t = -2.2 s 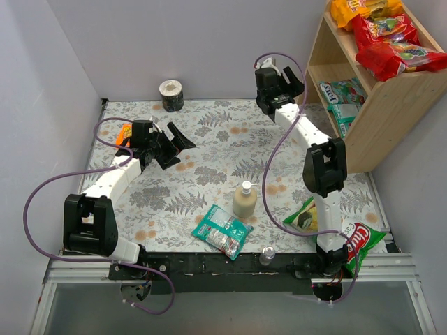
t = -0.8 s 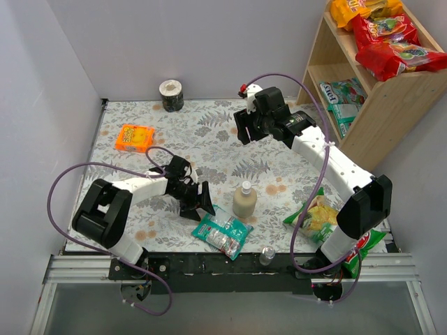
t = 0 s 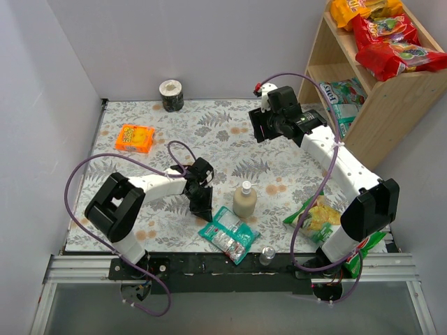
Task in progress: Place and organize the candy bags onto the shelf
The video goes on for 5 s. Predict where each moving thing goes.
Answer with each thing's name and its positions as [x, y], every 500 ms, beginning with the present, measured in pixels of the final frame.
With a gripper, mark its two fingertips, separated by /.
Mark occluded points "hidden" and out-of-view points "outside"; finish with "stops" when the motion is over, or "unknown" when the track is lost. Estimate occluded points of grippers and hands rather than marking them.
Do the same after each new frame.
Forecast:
teal candy bag: [229, 234] [230, 236] [230, 236] [231, 237] [232, 237] [233, 238] [233, 238] [234, 239] stops
robot's left gripper: [210, 220]/[211, 220] [207, 214]/[210, 214] [210, 212]/[227, 217] [213, 217]/[221, 219] [213, 216]/[218, 218] [207, 212]/[221, 215] [209, 218]/[229, 225] [218, 220]/[220, 221] [220, 218]/[222, 218] [209, 205]/[217, 205] [205, 223]/[218, 220]
robot's right gripper: [255, 135]/[270, 129] [258, 137]/[273, 132] [259, 138]/[274, 132] [261, 137]/[276, 132] [263, 137]/[278, 131] [265, 137]/[279, 133] [265, 139]/[280, 134] [266, 139]/[280, 135] [266, 140]/[281, 135] [267, 172]/[282, 169] [263, 225]/[275, 227]

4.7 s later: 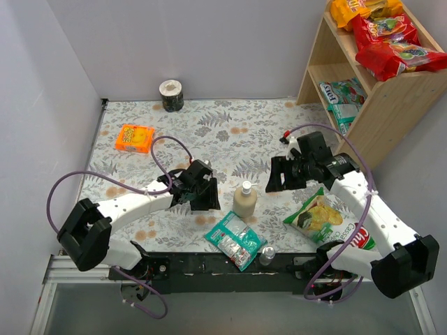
teal candy bag: [236, 241] [236, 241] [235, 241] [234, 242] [238, 242] [262, 231] [262, 191] [254, 167] [254, 165] [254, 165] [248, 168]
beige pump bottle: [244, 200] [244, 200] [241, 200] [237, 199] stops
small silver can: [267, 255] [267, 255] [267, 255] [267, 255] [271, 256] [294, 258] [289, 256] stops
green chips bag: [332, 228] [331, 229] [329, 231] [328, 232] [328, 232] [330, 230] [338, 232] stops
robot's left gripper: [208, 208]/[219, 207] [205, 231]/[217, 228] [208, 235]/[220, 232] [211, 240]/[218, 237] [213, 239]/[219, 237] [207, 227]/[226, 223] [201, 214]/[224, 209] [190, 203]/[213, 195] [196, 187]/[215, 181] [209, 172]/[223, 168] [224, 160]/[237, 156]
robot's right gripper: [266, 190]/[280, 188] [260, 227]/[271, 229] [250, 222]/[260, 222] [240, 226]/[247, 225] [245, 230]/[245, 230] [261, 216]/[261, 216] [271, 176]/[271, 176] [266, 153]/[266, 153] [274, 148]/[280, 149] [279, 158]/[279, 158] [270, 171]/[274, 170]

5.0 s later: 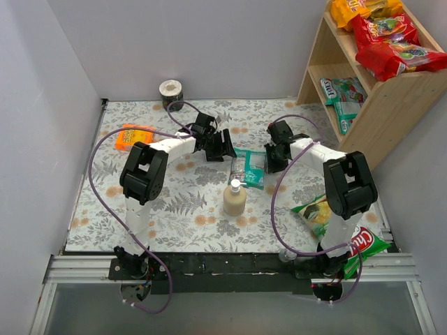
teal candy bag: [248, 168] [250, 171] [252, 172] [255, 168] [268, 154] [273, 151] [277, 148] [273, 131] [288, 92] [318, 70] [331, 73]
robot's left gripper: [224, 160]/[236, 156] [242, 155]/[253, 152] [241, 151]/[254, 147] [185, 137]/[198, 128] [184, 142]/[198, 133] [183, 147]/[197, 138] [182, 149]/[196, 141] [181, 150]/[196, 142] [183, 152]/[197, 144] [185, 145]/[199, 137] [187, 148]/[200, 140]
robot's right gripper: [270, 172]/[272, 171] [256, 163]/[264, 160] [242, 179]/[251, 171] [250, 175]/[259, 168] [261, 164]/[271, 157] [260, 167]/[269, 159] [264, 160]/[264, 160] [266, 132]/[266, 132] [287, 81]/[287, 81] [324, 57]/[324, 57] [329, 64]/[329, 64]

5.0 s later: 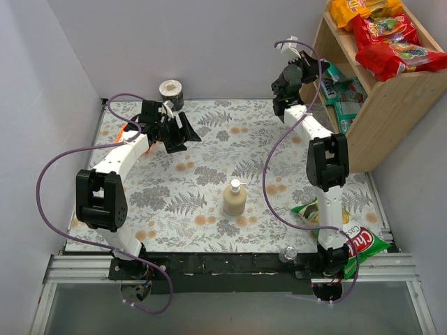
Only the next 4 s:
robot's left gripper: [187, 148]/[200, 140] [188, 154]/[201, 145] [188, 158]/[201, 149] [188, 160]/[201, 151] [188, 162]/[202, 153] [189, 162]/[203, 153] [185, 162]/[203, 151] [170, 137]/[191, 128] [162, 142]/[183, 132]
robot's right gripper: [329, 63]/[329, 63] [324, 65]/[324, 65] [316, 67]/[316, 67] [315, 70]/[315, 70] [321, 69]/[321, 69] [304, 68]/[315, 67] [286, 62]/[305, 60] [264, 98]/[286, 96] [282, 139]/[304, 141]

